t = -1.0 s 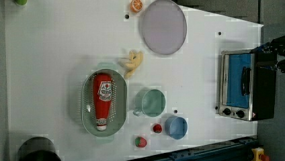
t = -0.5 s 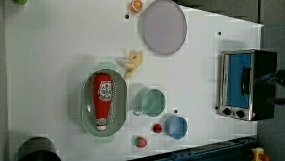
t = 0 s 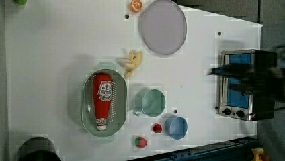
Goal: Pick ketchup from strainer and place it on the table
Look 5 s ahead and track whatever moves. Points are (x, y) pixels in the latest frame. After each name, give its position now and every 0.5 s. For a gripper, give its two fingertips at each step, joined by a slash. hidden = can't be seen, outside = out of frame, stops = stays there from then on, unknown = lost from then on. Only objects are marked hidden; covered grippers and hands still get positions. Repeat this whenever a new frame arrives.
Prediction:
red ketchup bottle: (102, 99) (102, 99) (102, 99) (102, 99) (102, 99) (103, 98) (108, 95) (137, 83) (180, 70) (206, 70) (209, 75)
black robot gripper: (208, 72)/(228, 87) (167, 86)/(185, 96) (125, 99)/(141, 104) (98, 106)/(113, 108) (92, 109)/(108, 110) (91, 105)/(107, 106) (99, 101)/(111, 102) (125, 87)/(137, 90) (167, 72)/(178, 77) (195, 71)/(206, 79) (202, 74)/(211, 86)

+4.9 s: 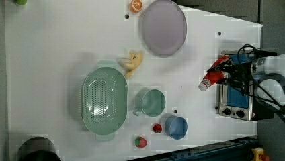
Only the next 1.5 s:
red ketchup bottle: (216, 72) (190, 82) (193, 88) (192, 87)
black robot gripper: (207, 72)/(216, 82) (188, 82)/(197, 96) (206, 71)/(218, 86) (259, 44)/(268, 66)

